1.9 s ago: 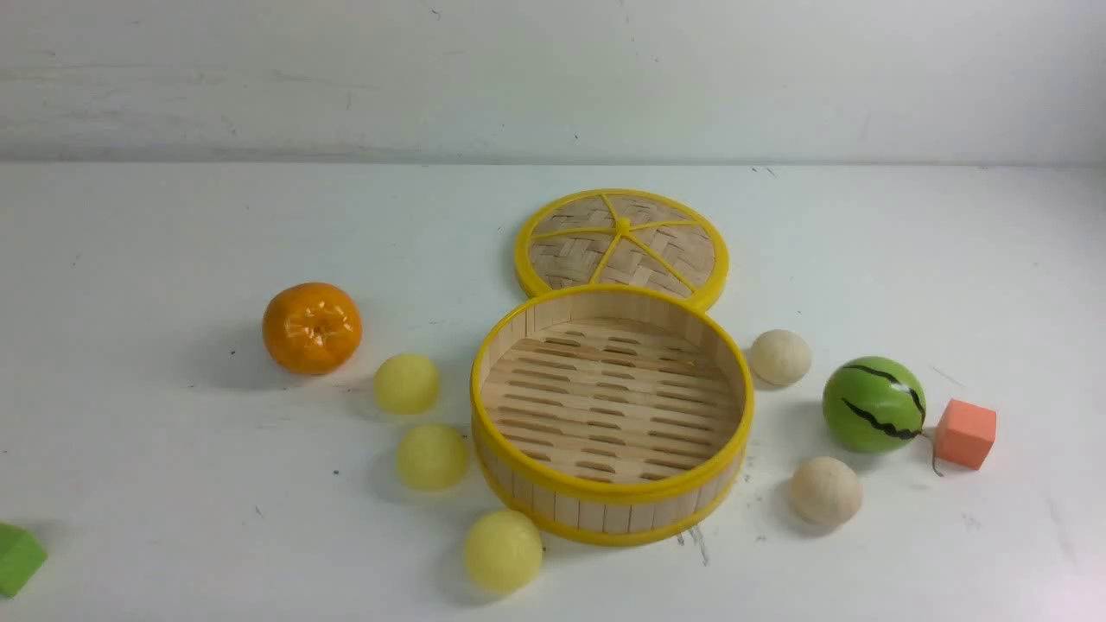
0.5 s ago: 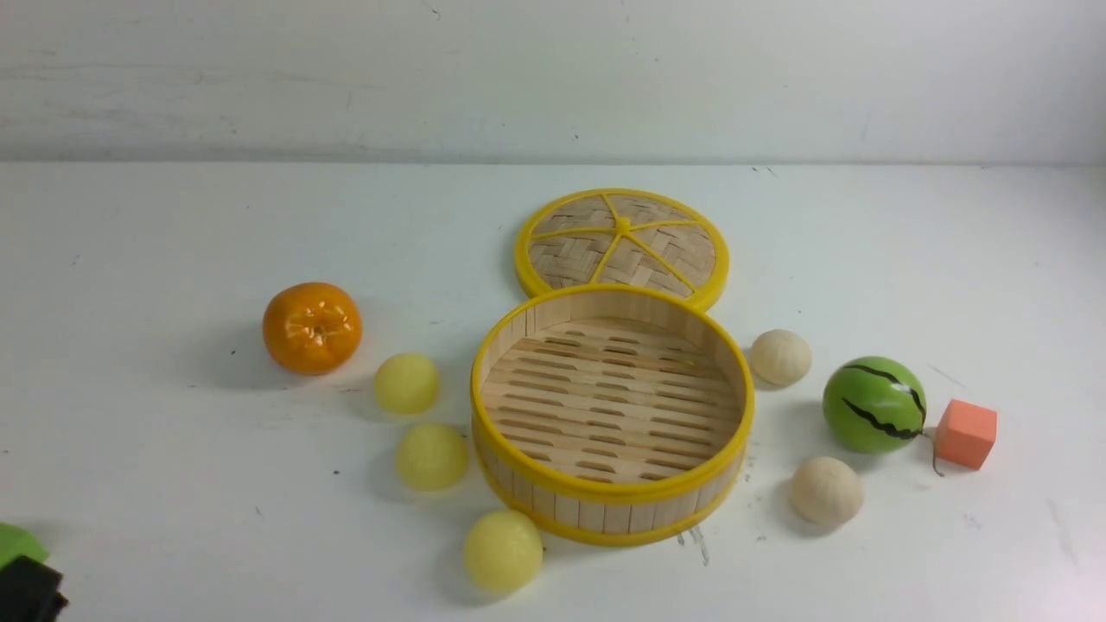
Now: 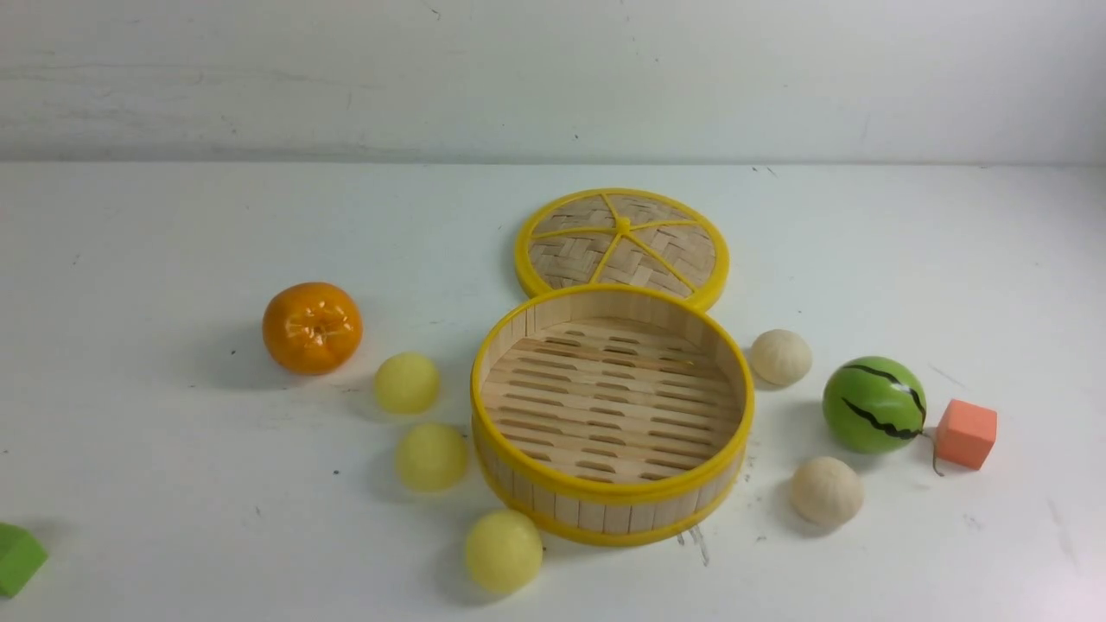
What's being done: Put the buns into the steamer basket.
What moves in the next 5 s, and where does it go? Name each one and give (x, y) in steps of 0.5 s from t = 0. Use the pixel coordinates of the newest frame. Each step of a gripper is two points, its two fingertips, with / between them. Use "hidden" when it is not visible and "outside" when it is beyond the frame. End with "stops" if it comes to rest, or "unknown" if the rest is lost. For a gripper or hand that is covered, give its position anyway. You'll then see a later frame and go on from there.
yellow bun: (503, 551) (503, 551) (503, 551) (503, 551) (503, 551) (503, 551) (503, 555) (503, 555) (503, 555) (503, 555) (534, 478)
robot's left gripper: outside (255, 553)/(255, 553) (523, 591)/(523, 591) (501, 513)/(513, 519) (502, 505)/(532, 523) (490, 484)/(521, 502) (485, 536)/(515, 554) (493, 527)/(524, 545) (495, 526)/(524, 545) (510, 535)/(513, 537) (492, 530)/(492, 530)

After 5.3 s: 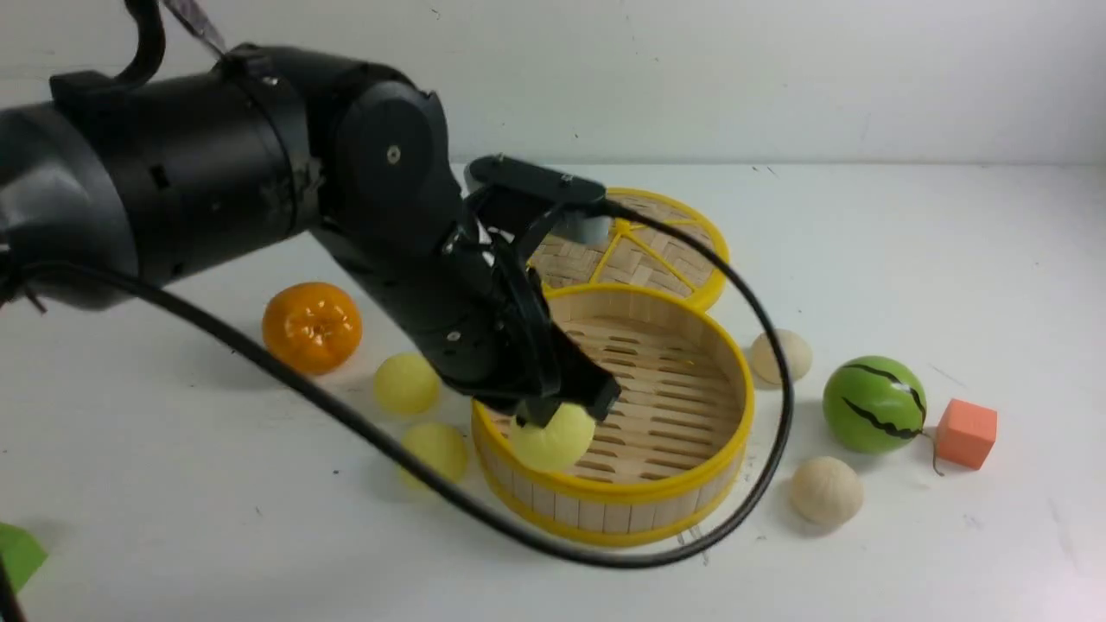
yellow bun: (553, 432) (574, 449) stops
yellow bun: (432, 458) (432, 458) (432, 458) (432, 458) (432, 458) (430, 460) (479, 425) (537, 382) stops
robot's left gripper: (541, 408)/(541, 408) (580, 432)/(580, 432) (516, 358)/(562, 381) (416, 436)/(432, 442) (423, 432)/(454, 447) (423, 440)/(447, 453) (465, 379)/(465, 379) (542, 366)/(544, 367) (448, 297)/(489, 314) (398, 339)/(418, 347) (393, 363)/(419, 373)

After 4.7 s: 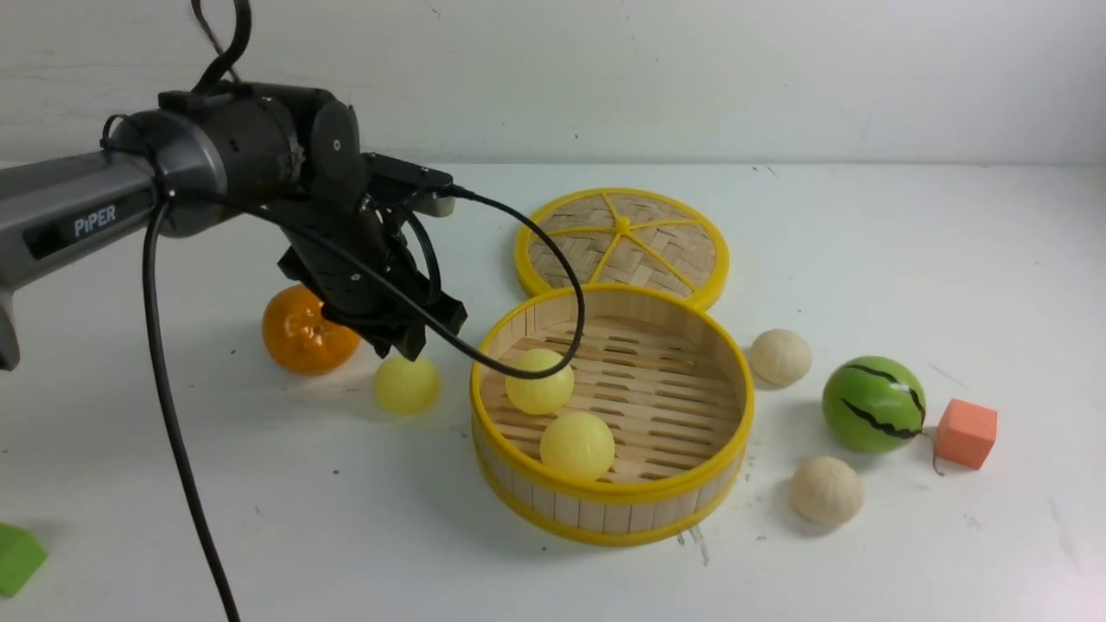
yellow bun: (406, 384) (406, 384) (406, 380) (495, 320) (559, 293) (567, 312) (572, 323) stops
robot's left gripper: (394, 342)/(419, 352) (396, 363)/(422, 373) (411, 372)/(416, 374) (501, 242)/(501, 242) (577, 304)/(579, 305) (541, 240)/(584, 259) (389, 149)/(389, 149) (209, 527)/(209, 527) (158, 572)/(159, 572) stops
robot's right gripper: outside outside outside outside outside outside outside outside outside outside (1005, 530)/(1031, 531)

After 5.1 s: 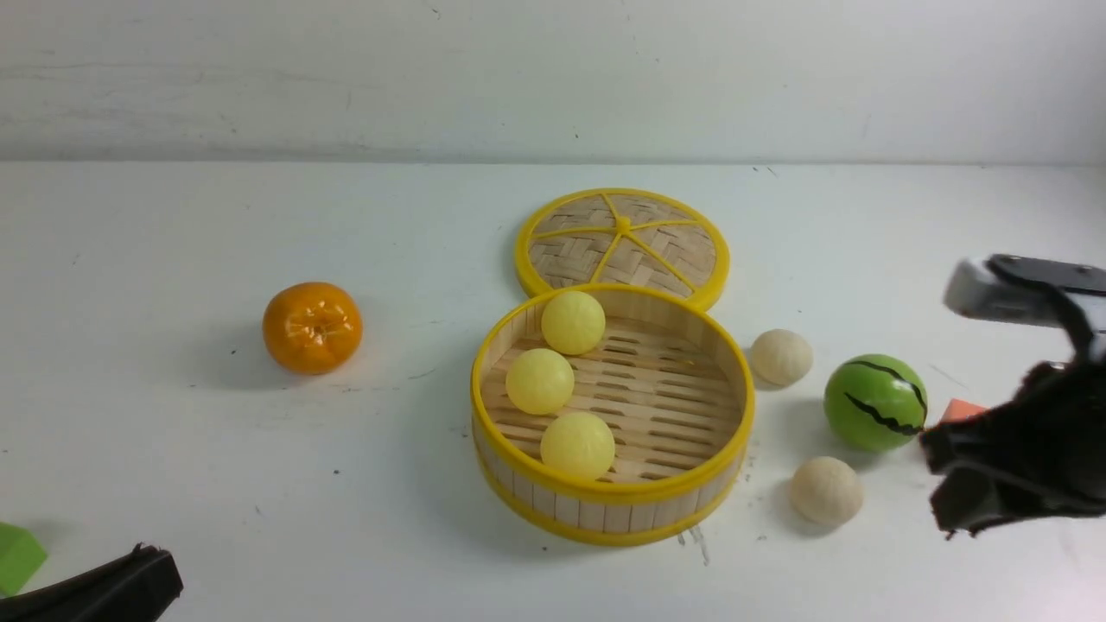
white bun: (826, 492) (826, 492) (826, 493) (829, 494) (805, 472) (749, 417) (707, 389) (688, 402) (668, 415) stops
robot's right gripper: (940, 512)/(965, 512) (819, 460)/(850, 454) (806, 473)/(842, 471) (812, 444)/(849, 441) (809, 470)/(836, 468) (823, 461)/(825, 461) (674, 380)/(677, 379) (654, 363)/(703, 353) (782, 337)/(815, 334) (780, 322)/(810, 322) (766, 344)/(795, 345)

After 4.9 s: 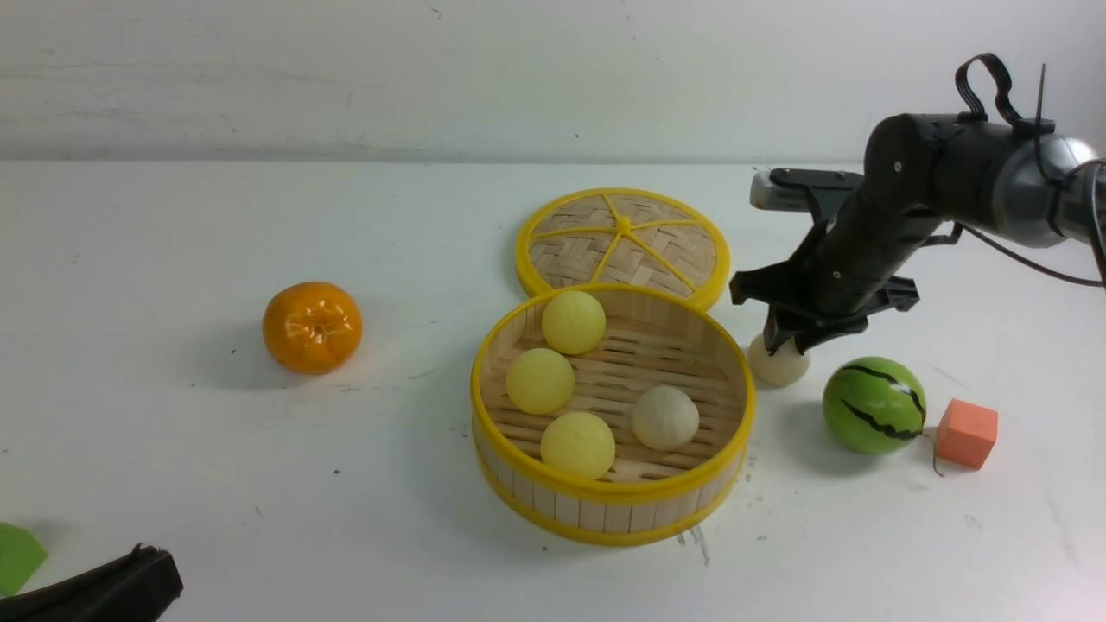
white bun: (779, 358) (778, 356) (795, 292) (690, 340) (648, 359) stops
robot's right gripper: (767, 343)/(796, 344) (775, 344)/(786, 343) (791, 277)/(793, 277) (646, 332)/(652, 331) (672, 293)/(724, 282) (1001, 420)/(1001, 420) outside outside outside stops

